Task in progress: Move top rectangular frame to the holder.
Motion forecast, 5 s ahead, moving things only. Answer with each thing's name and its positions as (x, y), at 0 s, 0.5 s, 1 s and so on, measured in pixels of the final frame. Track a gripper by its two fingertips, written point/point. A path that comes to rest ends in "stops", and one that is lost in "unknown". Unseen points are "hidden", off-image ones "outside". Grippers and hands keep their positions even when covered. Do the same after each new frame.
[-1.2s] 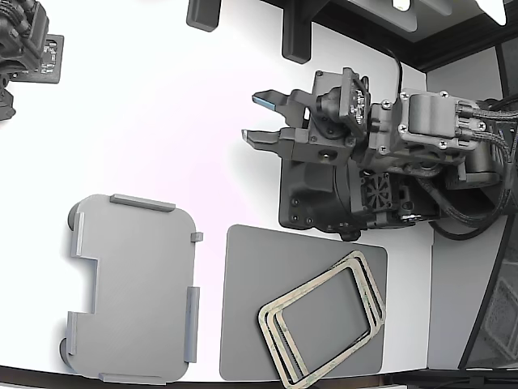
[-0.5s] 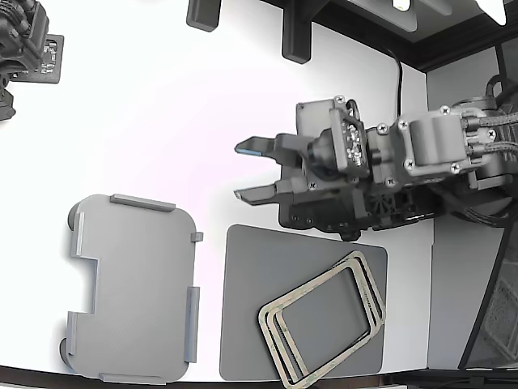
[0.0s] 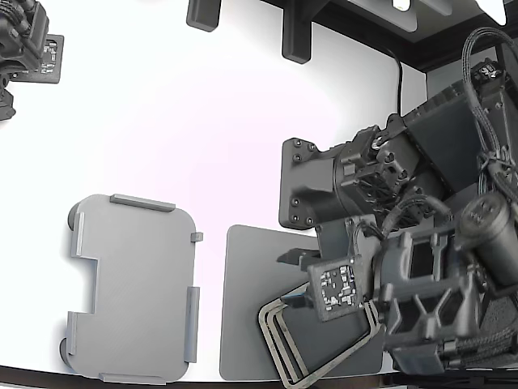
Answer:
beige rectangular frame: (321, 319) (321, 319) (321, 319) (321, 319) (322, 322) (323, 325) (325, 329) (285, 369) (191, 355) (142, 317) (138, 301)
right gripper: (281, 299)/(277, 259) (298, 312)/(291, 280) (294, 313)/(285, 283) (291, 311)/(281, 284) (290, 309)/(282, 287) (291, 306)/(285, 292) (293, 303)/(289, 296) (277, 314)/(276, 316) (216, 300)/(215, 306) (182, 275)/(181, 281) (180, 263)/(180, 269)

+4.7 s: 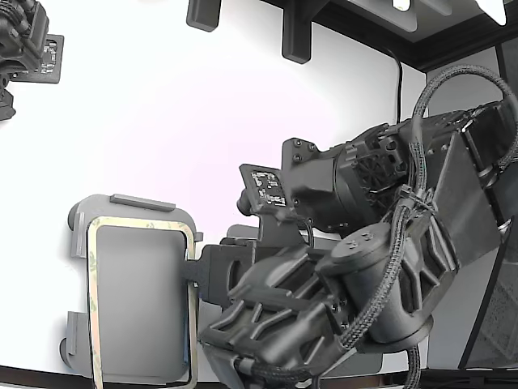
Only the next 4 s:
beige rectangular frame: (142, 306) (136, 297) (138, 293) (137, 290) stops
right gripper: (183, 267)/(182, 273) (179, 261)/(178, 266) (181, 258)/(180, 264) (182, 256)/(181, 261) (182, 256)/(181, 263) (187, 241)/(184, 251) (211, 159)/(199, 180) (235, 104)/(221, 135) (249, 95)/(240, 133)

